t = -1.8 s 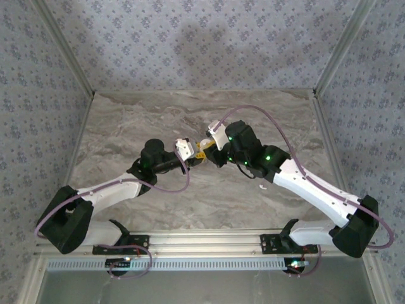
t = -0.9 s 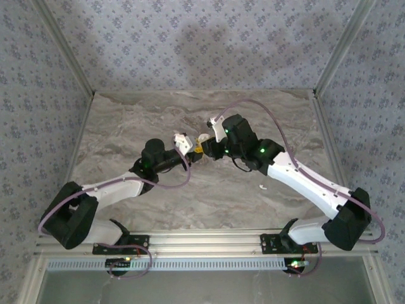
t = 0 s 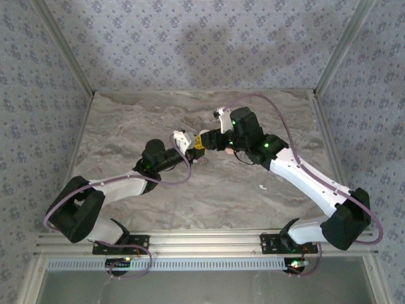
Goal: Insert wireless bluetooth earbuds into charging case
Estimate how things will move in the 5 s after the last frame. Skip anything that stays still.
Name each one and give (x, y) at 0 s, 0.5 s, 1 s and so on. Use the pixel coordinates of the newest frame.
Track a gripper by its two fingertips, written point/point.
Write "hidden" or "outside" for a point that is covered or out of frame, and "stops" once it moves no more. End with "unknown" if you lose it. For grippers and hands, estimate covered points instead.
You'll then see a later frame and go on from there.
white earbud charging case: (205, 136) (206, 136) (205, 144) (205, 150) (204, 151) (204, 150) (204, 150) (204, 150) (204, 150) (207, 147) (209, 144)
white wireless earbud: hidden (204, 138) (203, 145) (203, 151) (202, 151) (202, 151) (202, 150) (202, 150) (202, 150) (205, 147) (207, 143)
white wireless earbud: (263, 187) (263, 187) (263, 187) (263, 187) (263, 187) (263, 187) (265, 185) (266, 184) (264, 181) (252, 165) (239, 149)
robot's left gripper: (206, 140)/(208, 143) (207, 140)/(209, 143) (205, 149)/(207, 152) (204, 154)/(205, 157) (203, 154)/(205, 157) (203, 154)/(205, 157) (203, 153)/(204, 156) (203, 153)/(204, 156) (203, 153)/(204, 156) (203, 153)/(205, 157) (207, 150)/(209, 153)
robot's right gripper: (201, 137)/(210, 134) (210, 136)/(219, 133) (242, 156)/(252, 156) (260, 179)/(268, 173) (261, 187)/(267, 182) (259, 188)/(265, 183) (264, 181)/(270, 177) (264, 182)/(272, 178) (265, 184)/(270, 181) (266, 182)/(269, 180) (247, 149)/(251, 149)

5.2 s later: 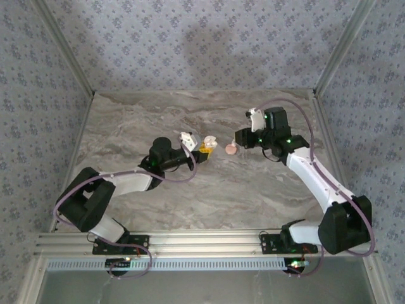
white earbud charging case: (210, 143) (207, 136) (183, 130) (155, 128) (142, 127) stops
white wireless earbud: (208, 142) (205, 136) (181, 130) (153, 127) (140, 127) stops
white wireless earbud: (234, 143) hidden (190, 167) (190, 167) (190, 167) hidden hidden hidden hidden (208, 174) (219, 180)
robot's left gripper: (210, 145)/(212, 148) (210, 139)/(212, 142) (184, 133)/(186, 135) (154, 132)/(157, 132) (143, 131)/(146, 132) (142, 132)/(145, 132) (141, 132)/(144, 133) (139, 132)/(143, 132) (139, 132)/(143, 133) (142, 133)/(145, 133) (143, 133)/(146, 134)
robot's right gripper: (234, 136)/(238, 135) (224, 132)/(228, 131) (213, 140)/(218, 139) (192, 158)/(198, 163) (186, 157)/(189, 167) (187, 161)/(189, 169) (190, 164)/(192, 171) (191, 167)/(192, 171) (191, 168)/(192, 170) (214, 171)/(216, 173) (219, 182)/(222, 182)

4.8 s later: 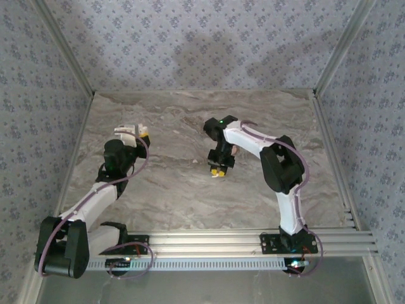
white wireless earbud: (216, 175) (223, 187) (224, 189) (224, 189) (224, 189) (223, 189) stops
robot's right gripper: (216, 175)/(219, 176) (223, 186)/(226, 185) (221, 189)/(229, 185) (219, 177)/(227, 181) (221, 180)/(227, 185) (223, 185)/(228, 190) (223, 188)/(227, 191) (221, 188)/(226, 191) stops

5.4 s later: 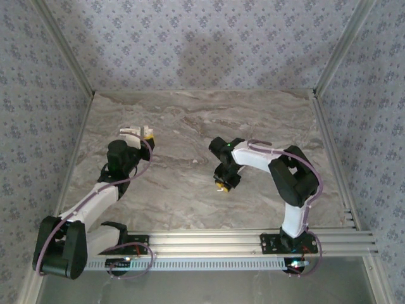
white earbud charging case: (148, 131) (162, 138) (182, 147) (199, 154) (202, 154) (202, 152) (202, 150) (202, 149) (202, 147) (203, 145) (203, 144)
white wireless earbud: (146, 130) (160, 138) (180, 147) (198, 154) (200, 153) (200, 151) (200, 150) (201, 148) (201, 147) (201, 145) (202, 142)
white wireless earbud: (220, 189) (222, 183) hidden hidden hidden hidden hidden hidden hidden hidden (204, 145)
robot's left gripper: (148, 136)/(151, 136) (154, 138)/(157, 139) (186, 157)/(188, 159) (199, 159)/(200, 162) (202, 157)/(202, 160) (202, 154)/(203, 157) (204, 154)/(205, 157) (204, 153)/(205, 156) (204, 152)/(205, 155) (204, 150)/(205, 152) (204, 147)/(205, 150)
robot's right gripper: (222, 188)/(225, 190) (224, 185)/(226, 186) (224, 160)/(227, 161) (221, 144)/(224, 144) (210, 147)/(213, 145) (208, 146)/(211, 145) (206, 147)/(209, 145) (204, 148)/(207, 146) (201, 151)/(206, 148) (198, 149)/(208, 144) (207, 137)/(217, 135)

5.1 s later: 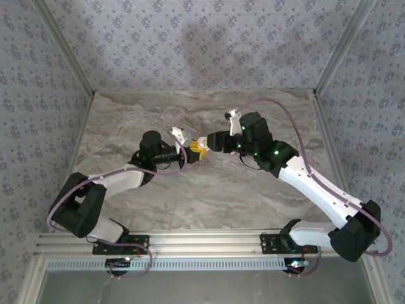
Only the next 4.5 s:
white earbud charging case: (203, 143) (203, 142) (204, 142) (204, 141) (207, 148) (206, 152) (206, 152) (206, 151) (210, 137) (214, 139)
white wireless earbud: (202, 142) (202, 141) (202, 141) (202, 140) (205, 147) (204, 151) (204, 151) hidden hidden hidden
white wireless earbud: (204, 145) (205, 144) (206, 143) (206, 143) (208, 150) (208, 154) (208, 153) hidden hidden hidden
robot's left gripper: (204, 147)/(205, 150) (204, 146)/(205, 149) (204, 145)/(206, 148) (204, 145)/(205, 147) (206, 152)/(207, 155) (205, 156)/(206, 160) (205, 155)/(206, 158) (206, 152)/(206, 156) (207, 140)/(209, 141) (215, 139)/(218, 138)
robot's right gripper: (207, 138)/(217, 137) (204, 146)/(216, 145) (208, 146)/(219, 146) (212, 143)/(222, 143) (214, 155)/(222, 140) (210, 161)/(212, 141) (209, 165)/(210, 147) (216, 169)/(216, 154) (227, 152)/(237, 144) (245, 149)/(257, 151)

